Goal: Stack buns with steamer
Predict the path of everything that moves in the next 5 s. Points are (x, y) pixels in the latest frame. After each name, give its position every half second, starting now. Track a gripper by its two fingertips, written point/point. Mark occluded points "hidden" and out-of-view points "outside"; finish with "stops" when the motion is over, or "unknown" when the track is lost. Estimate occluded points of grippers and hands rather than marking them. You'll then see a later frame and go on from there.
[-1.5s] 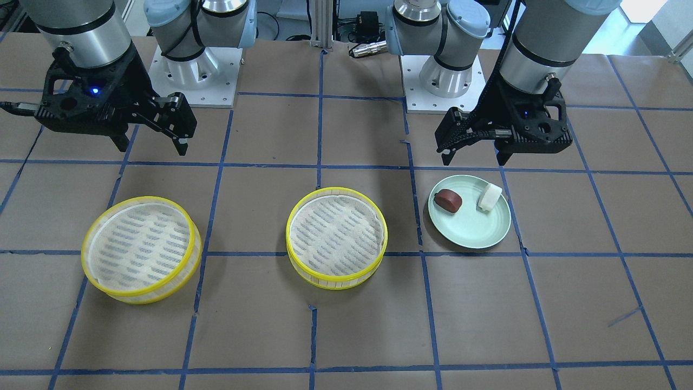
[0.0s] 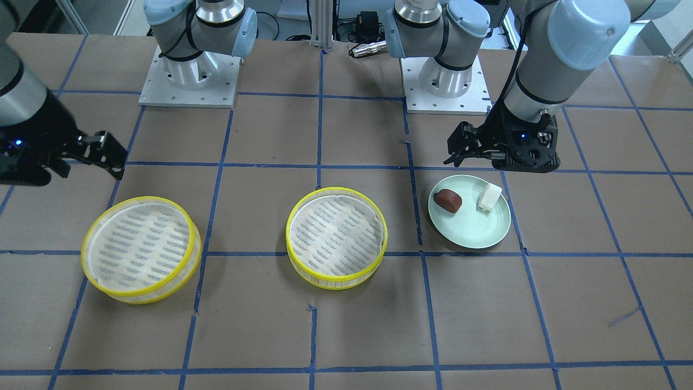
yellow-rimmed steamer basket: (142, 249) (142, 249) (142, 249) (127, 233) (109, 215) (109, 202) (118, 192) (160, 198) (213, 210) (266, 217) (319, 224)
white bun: (489, 197) (489, 197) (489, 197) hidden hidden hidden (434, 196) (408, 208) (373, 223) hidden hidden
robot's left gripper: (504, 167)/(459, 165) (517, 173)/(480, 170) (514, 195)/(480, 193) (509, 198)/(479, 196) (494, 197)/(491, 196) (493, 196)/(492, 196) (415, 195)/(414, 195) (353, 215)/(351, 215) (381, 219)/(353, 219) (459, 216)/(420, 214) (489, 204)/(452, 201)
robot's right gripper: (111, 183)/(62, 182) (98, 232)/(59, 233) (104, 241)/(79, 242) (89, 242)/(85, 242) (60, 221)/(56, 221) (44, 186)/(39, 186) (82, 188)/(77, 188) (137, 196)/(133, 196) (171, 211)/(167, 211) (239, 219)/(235, 219) (279, 222)/(275, 222)

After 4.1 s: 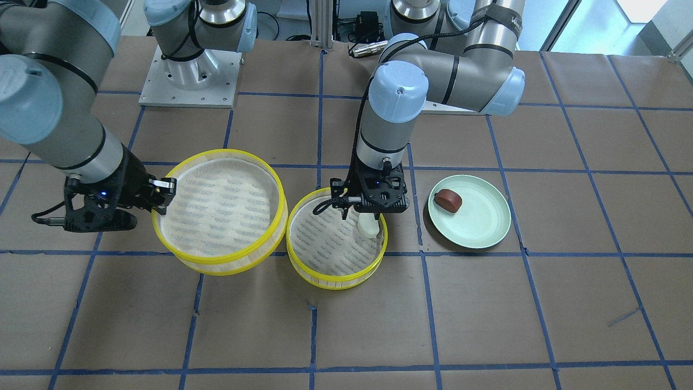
yellow-rimmed steamer basket: (221, 211) (274, 218) (327, 225) (336, 226) stops
brown bun: (447, 200) (447, 200) (447, 200) (448, 200) (449, 200) (452, 205) (430, 210) (387, 215) (345, 220) (343, 229) (349, 239)
robot's left gripper: (393, 220)/(361, 220) (466, 213)/(426, 210) (489, 204)/(452, 201) (484, 204)/(449, 202) (473, 201)/(439, 200) (460, 204)/(449, 203) (457, 209)/(454, 208) (389, 190)/(386, 190) (359, 193)/(333, 193) (412, 196)/(365, 196) (501, 157)/(450, 156)
robot's right gripper: (180, 214)/(176, 214) (249, 220)/(245, 220) (281, 222)/(277, 221) (284, 220)/(281, 220) (288, 219)/(278, 219) (295, 214)/(255, 213) (225, 169)/(174, 163) (206, 143)/(154, 136) stops

